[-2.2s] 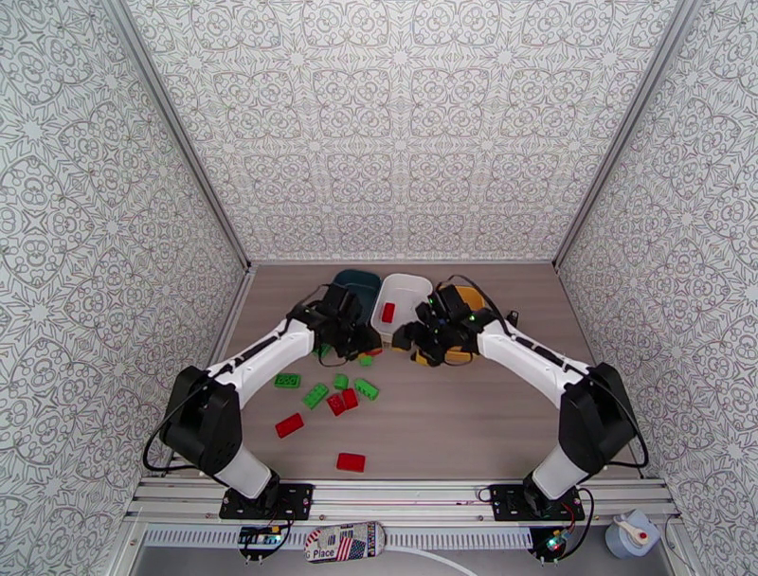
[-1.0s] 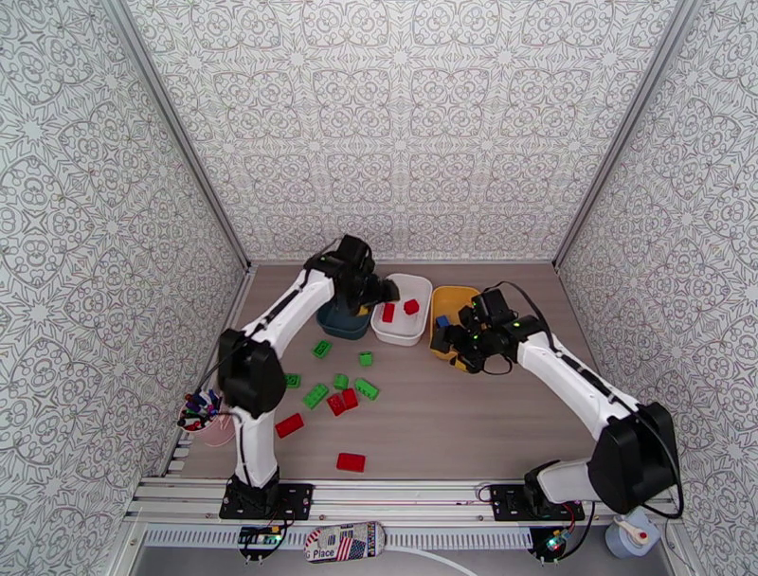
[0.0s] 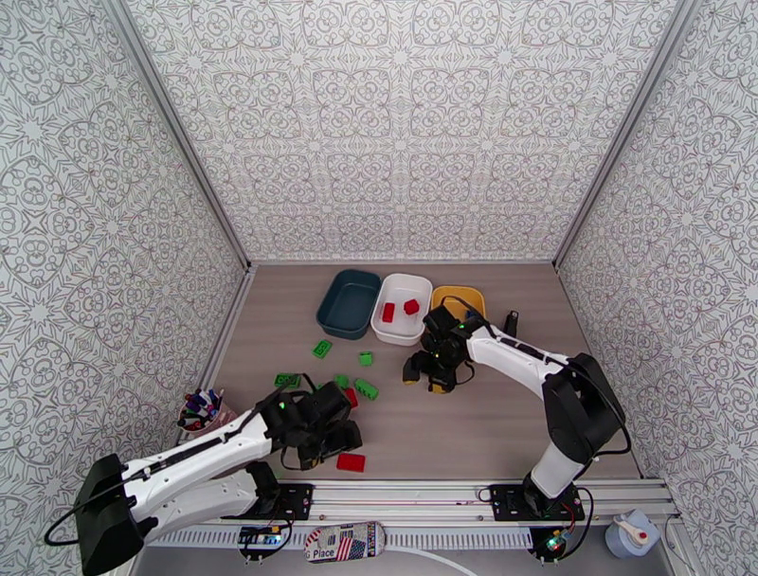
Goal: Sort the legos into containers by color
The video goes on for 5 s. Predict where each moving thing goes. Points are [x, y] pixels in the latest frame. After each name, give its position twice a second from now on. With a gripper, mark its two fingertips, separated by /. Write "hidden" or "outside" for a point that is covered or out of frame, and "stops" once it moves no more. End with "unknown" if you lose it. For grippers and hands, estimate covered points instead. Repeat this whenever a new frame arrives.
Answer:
long red lego brick: [351, 462] [351, 462] [351, 462] [351, 462] [352, 461] [366, 409] [386, 324] [409, 318] [409, 318] hidden hidden
left gripper: [315, 465]/[358, 447] [328, 476]/[374, 460] [324, 468]/[372, 467] [328, 463]/[372, 466] [334, 461]/[370, 464] [351, 412]/[381, 407] [371, 331]/[397, 317] [377, 302]/[410, 286] [322, 358]/[361, 340] [275, 411]/[308, 380] [272, 422]/[303, 386]
right gripper: [409, 383]/[438, 391] [411, 388]/[441, 393] [420, 394]/[449, 400] [424, 395]/[453, 402] [426, 395]/[456, 402] [422, 384]/[450, 393] [420, 344]/[445, 359] [435, 345]/[459, 360] [407, 352]/[435, 360] [383, 358]/[410, 358] [388, 366]/[417, 365]

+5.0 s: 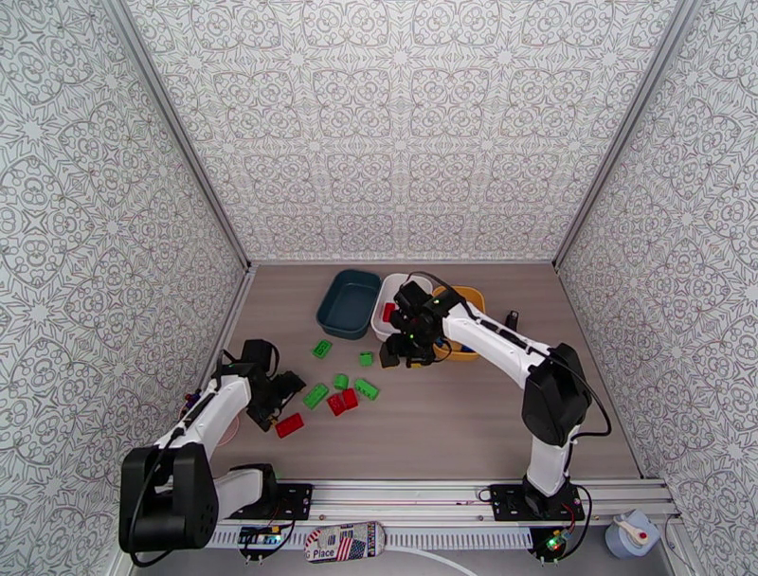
long red lego brick: [289, 424] [297, 430] [306, 438] [308, 438] [319, 419] [352, 357] [391, 315] [397, 326] hidden hidden hidden
left gripper: [272, 422]/[303, 386] [279, 437]/[312, 402] [289, 448]/[323, 421] [294, 447]/[323, 430] [307, 426]/[330, 415] [338, 364]/[361, 351] [368, 316]/[395, 301] [351, 331]/[386, 316] [314, 399]/[349, 382] [311, 422]/[342, 403] [317, 421]/[346, 403]
right gripper: [388, 366]/[417, 365] [387, 365]/[415, 364] [387, 364]/[416, 364] [393, 369]/[421, 369] [396, 368]/[425, 371] [399, 345]/[432, 360] [419, 331]/[450, 351] [415, 348]/[445, 364] [381, 370]/[412, 377] [362, 395]/[394, 396] [365, 396]/[397, 397]

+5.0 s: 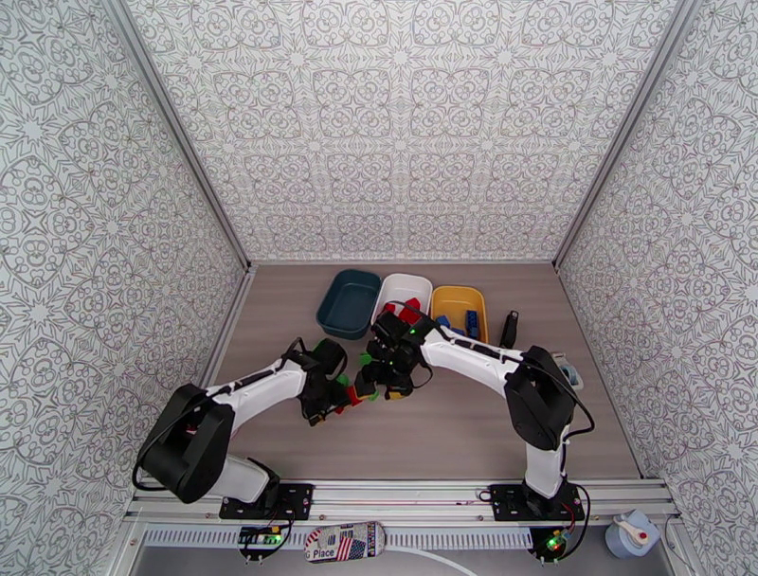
red lego brick: [338, 403] [342, 397] [343, 397] [343, 396] [343, 396] [343, 396] [343, 397] [348, 391] [370, 367] [393, 343] [406, 328]
red lego brick: [353, 396] [360, 386] [361, 385] stops
long narrow green lego brick: [366, 389] [372, 386] [373, 385] [374, 384] stops
left gripper: [317, 421]/[346, 403] [323, 409]/[352, 392] [324, 400]/[353, 385] [325, 391]/[354, 377] [322, 393]/[354, 379] [326, 408]/[360, 394] [330, 406]/[359, 393] [334, 399]/[361, 388] [345, 372]/[375, 359] [357, 345]/[389, 330] [361, 341]/[396, 327]
right gripper: [365, 396]/[397, 397] [366, 397]/[398, 397] [376, 385]/[407, 387] [385, 372]/[416, 377] [394, 369]/[426, 376] [396, 372]/[428, 378] [396, 372]/[428, 378] [398, 371]/[430, 377] [412, 365]/[444, 373] [425, 359]/[458, 369] [431, 357]/[464, 367]

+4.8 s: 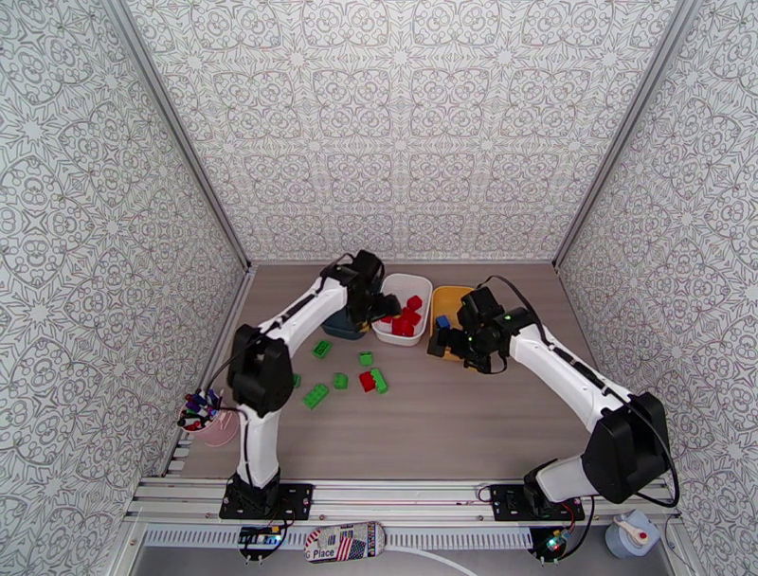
red lego brick: [366, 382] hidden hidden hidden [366, 382] [375, 361] [386, 336] [394, 315] stops
long narrow green lego brick: [379, 380] [378, 379] [377, 378] [374, 375] [369, 369] stops
left gripper: [364, 328]/[398, 313] [356, 360]/[392, 348] [349, 392]/[386, 383] [348, 398]/[382, 390] [352, 385]/[378, 378] [359, 359]/[385, 349] [366, 330]/[395, 316] [365, 314]/[396, 296] [332, 345]/[369, 327] [317, 369]/[354, 350] [301, 392]/[339, 373]
right gripper: [434, 356]/[467, 366] [428, 358]/[460, 369] [422, 361]/[453, 372] [420, 362]/[450, 373] [421, 363]/[449, 372] [426, 360]/[453, 371] [431, 358]/[458, 369] [432, 356]/[460, 368] [419, 360]/[448, 370] [403, 365]/[432, 373] [386, 370]/[415, 375]

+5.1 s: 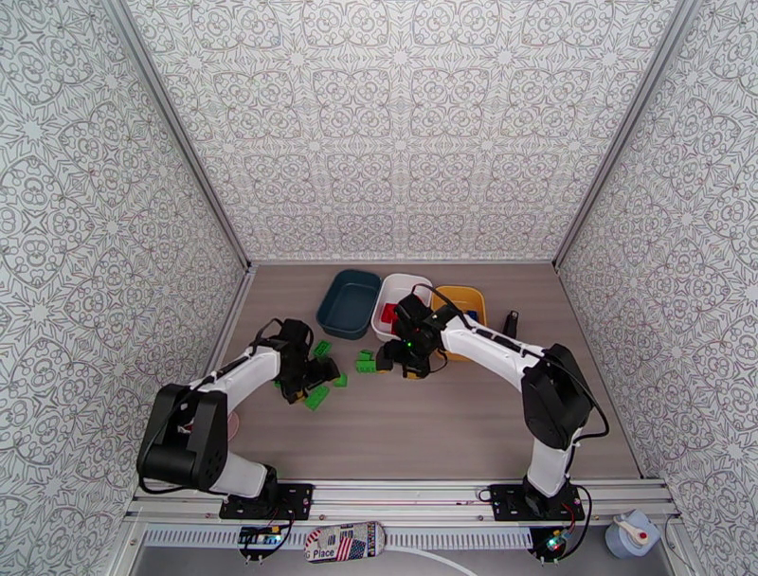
wide green lego brick: [315, 396] [317, 401] [321, 401] [325, 367] [337, 323] [353, 305] hidden [361, 299] stops
left gripper: [298, 397]/[336, 378] [300, 415]/[336, 396] [309, 407]/[335, 398] [313, 375]/[335, 364] [321, 328]/[344, 314] [312, 325]/[343, 306] [295, 353]/[334, 329] [282, 384]/[321, 356] [277, 390]/[316, 360] [280, 391]/[319, 361] [285, 390]/[325, 361]
right gripper: [383, 371]/[412, 376] [383, 371]/[412, 376] [386, 373]/[415, 379] [383, 365]/[410, 370] [381, 352]/[410, 359] [376, 349]/[407, 356] [361, 354]/[396, 358] [348, 362]/[385, 362] [349, 363]/[385, 364] [353, 364]/[387, 366] [356, 365]/[388, 367]

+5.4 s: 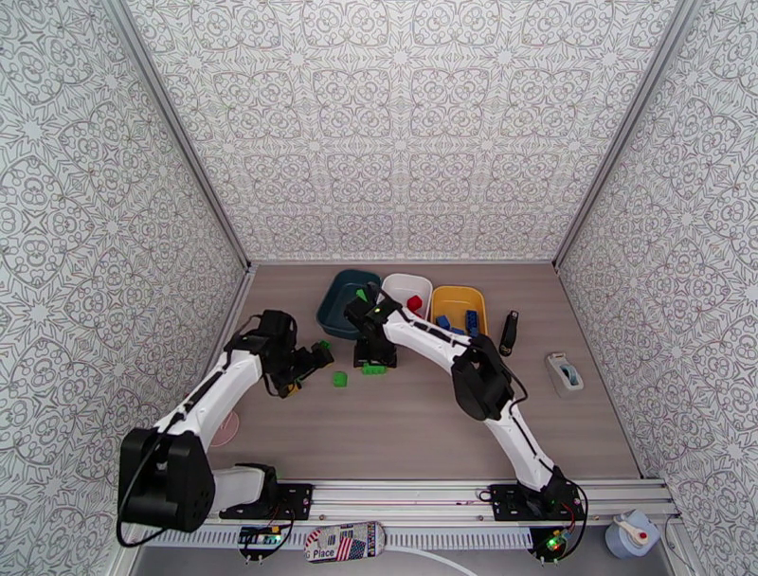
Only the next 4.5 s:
long narrow green lego brick: [374, 369] [360, 353] [346, 337] [335, 325] [335, 325] hidden hidden hidden [335, 325] [335, 325]
small green lego brick: [340, 379] [340, 379] [340, 379] [340, 379] [340, 379] [340, 379] [340, 379] [338, 371] [337, 339] [341, 311]
left gripper: [290, 389]/[330, 361] [292, 384]/[330, 357] [294, 379]/[330, 352] [297, 376]/[333, 352] [311, 384]/[345, 371] [322, 386]/[349, 380] [326, 381]/[349, 379] [326, 375]/[346, 372] [322, 345]/[345, 336] [320, 319]/[348, 305]
right gripper: [359, 366]/[390, 367] [354, 340]/[382, 347] [350, 314]/[375, 327] [353, 298]/[378, 314] [385, 331]/[413, 341] [399, 360]/[426, 368] [398, 367]/[425, 376] [398, 366]/[424, 375] [395, 361]/[421, 371] [392, 358]/[419, 367]

